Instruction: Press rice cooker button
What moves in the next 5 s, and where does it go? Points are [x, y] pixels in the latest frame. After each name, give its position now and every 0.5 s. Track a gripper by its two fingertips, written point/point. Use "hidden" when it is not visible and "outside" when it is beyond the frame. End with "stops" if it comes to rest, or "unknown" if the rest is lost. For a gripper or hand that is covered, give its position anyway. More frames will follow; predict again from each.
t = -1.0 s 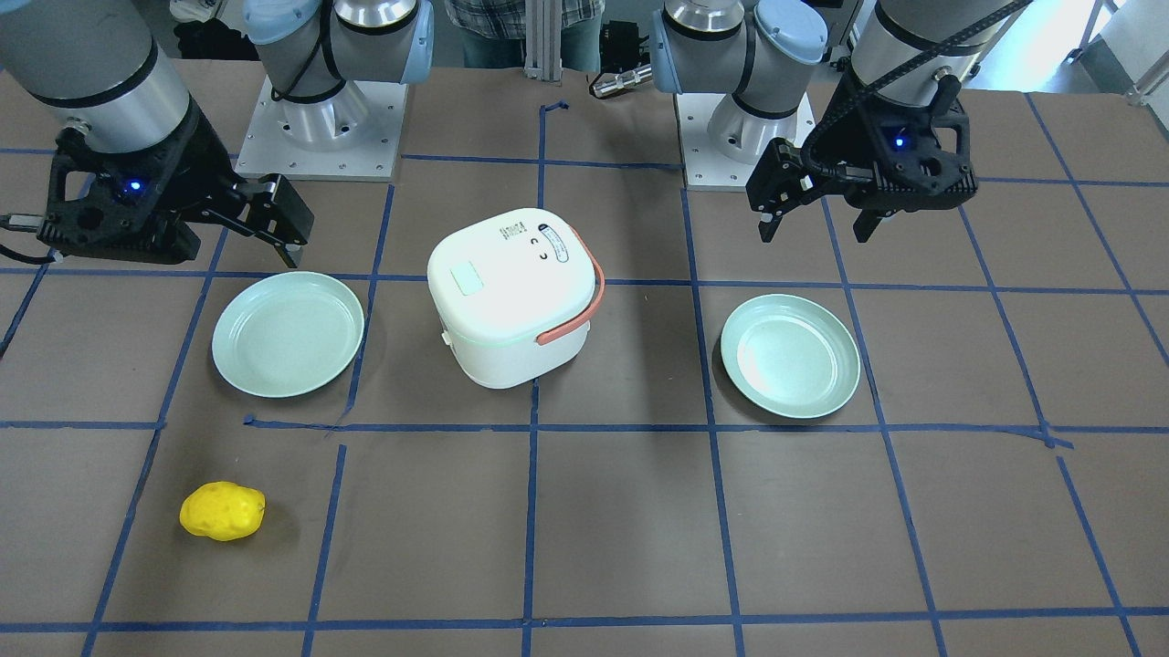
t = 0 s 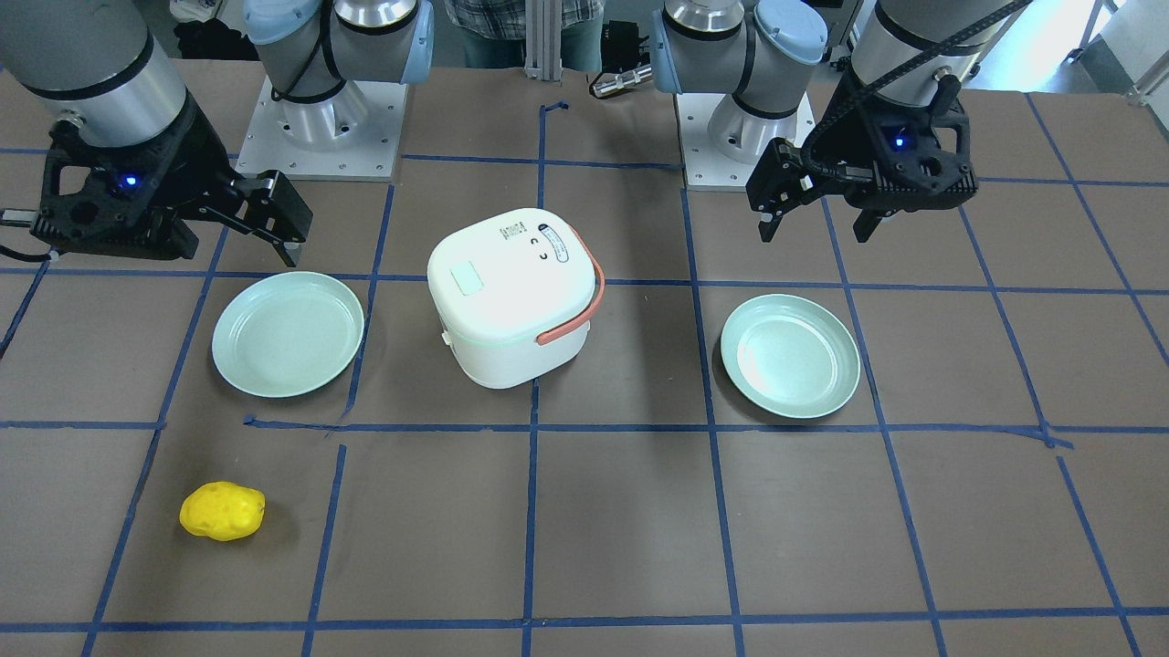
robot's right gripper: [290, 259]/[196, 250] [287, 257]/[192, 248] [288, 259]/[194, 248] [288, 261]/[197, 250] [311, 253]/[283, 251] [393, 243]/[393, 243] [434, 255]/[434, 255] [448, 268]/[448, 268] [453, 274]/[453, 274] stops

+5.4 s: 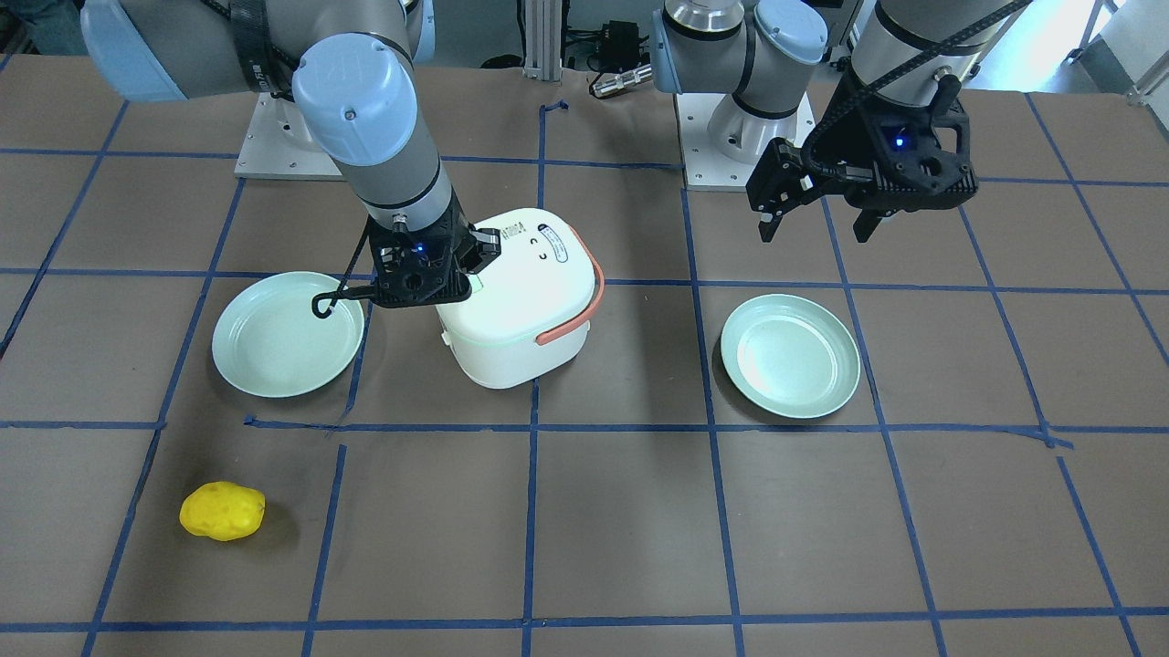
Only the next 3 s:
white rice cooker: [513, 296] [513, 294] [513, 292] [518, 283] [522, 272] stops
robot's right gripper: [456, 284]/[456, 284] [456, 286]/[456, 286] [471, 273]/[470, 273] [504, 249]/[436, 244] [436, 236]/[343, 224] [306, 265]/[214, 242] [285, 259]/[194, 234]

